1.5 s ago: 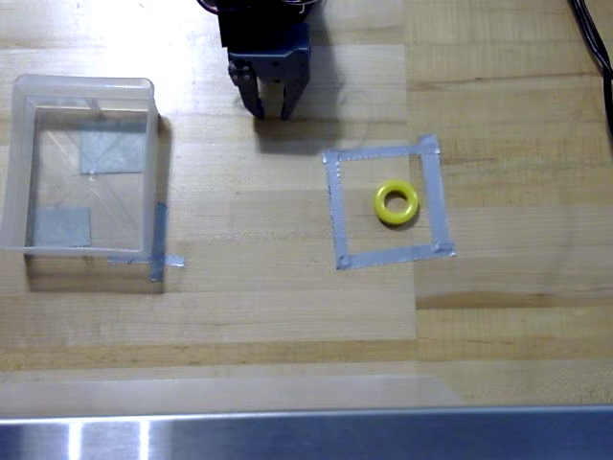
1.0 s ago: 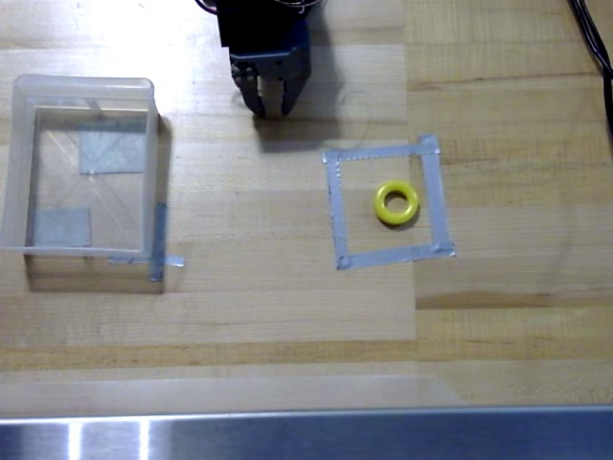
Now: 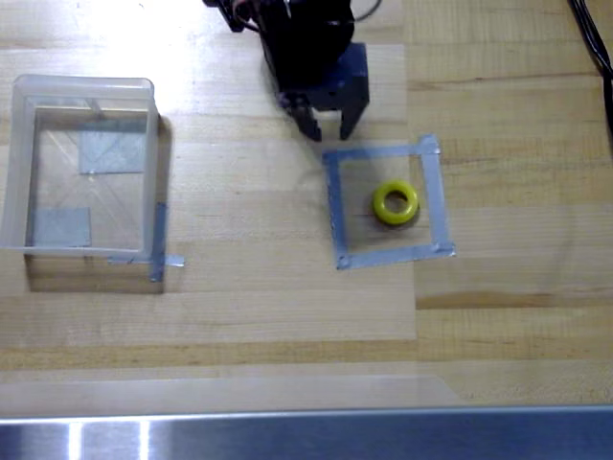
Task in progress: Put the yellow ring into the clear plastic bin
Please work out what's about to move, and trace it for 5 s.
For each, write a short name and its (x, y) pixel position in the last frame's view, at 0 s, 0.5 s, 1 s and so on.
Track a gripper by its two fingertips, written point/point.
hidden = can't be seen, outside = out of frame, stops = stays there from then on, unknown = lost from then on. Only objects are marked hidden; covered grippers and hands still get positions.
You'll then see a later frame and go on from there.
yellow ring: (396, 202) (396, 202) (396, 202) (396, 202) (397, 203) (396, 203) (394, 201) (348, 187) (232, 168) (120, 150) (76, 158)
gripper: (337, 137)/(324, 137) (384, 193)/(372, 194) (405, 192)/(368, 199) (404, 198)/(367, 204) (396, 207)/(359, 212) (388, 205)/(350, 209) (384, 202)/(356, 204) (376, 192)/(371, 193) (322, 178)/(316, 177) (109, 147)/(105, 143) (73, 162)/(70, 158)

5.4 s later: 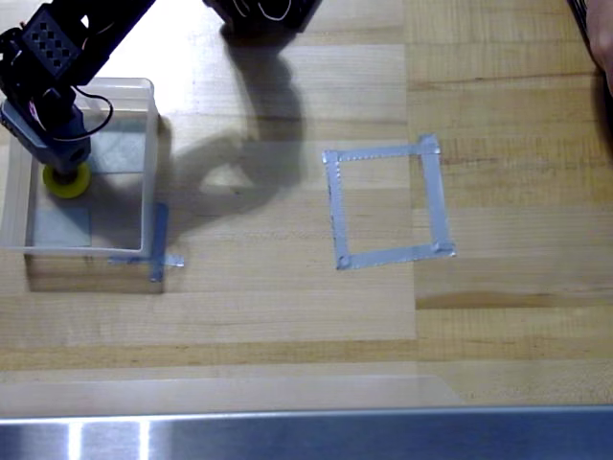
gripper: (64, 175)/(60, 171) (61, 178)/(53, 170) (72, 182)/(49, 164) (158, 174)/(129, 164) (273, 134)/(271, 134) (280, 133)/(278, 133) (278, 131)/(277, 131) (278, 119)/(276, 119) stops

